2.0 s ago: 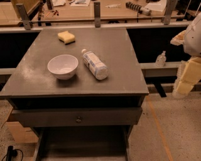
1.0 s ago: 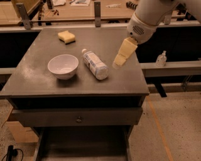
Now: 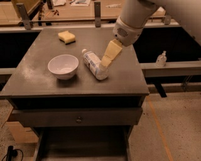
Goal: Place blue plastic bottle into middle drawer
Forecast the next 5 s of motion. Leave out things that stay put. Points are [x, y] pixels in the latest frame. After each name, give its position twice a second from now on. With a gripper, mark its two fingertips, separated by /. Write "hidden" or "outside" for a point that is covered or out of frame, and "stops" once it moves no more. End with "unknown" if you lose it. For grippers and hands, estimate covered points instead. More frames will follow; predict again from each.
clear plastic bottle with blue label: [95, 65] [96, 65] [96, 65] [95, 65] [92, 65] [102, 65] [121, 64] [128, 71] [136, 77] [129, 88] [117, 106]
robot gripper: [101, 69]/[122, 38] [91, 73]/[119, 46] [80, 77]/[117, 54] [83, 74]/[110, 59] [88, 73]/[102, 64] [100, 73]/[112, 64] [123, 73]/[132, 62] [134, 81]/[141, 67] [145, 90]/[150, 72] [141, 103]/[144, 82] [133, 124]/[133, 99]

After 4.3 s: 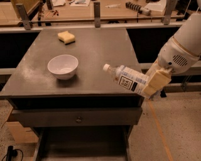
clear plastic bottle with blue label: [133, 81] [121, 100] [102, 122] [88, 138] [87, 139] [84, 149] [81, 160] [83, 153] [85, 148] [89, 146] [100, 152]
robot gripper: [144, 96]/[148, 76] [136, 117]/[137, 93] [116, 138]/[118, 116] [99, 154]/[102, 133] [96, 155]/[100, 135] [94, 158]/[98, 144] [92, 160]/[95, 153] [92, 160]/[95, 146] [92, 157]/[95, 142] [90, 155]/[97, 138] [90, 160]/[105, 141]

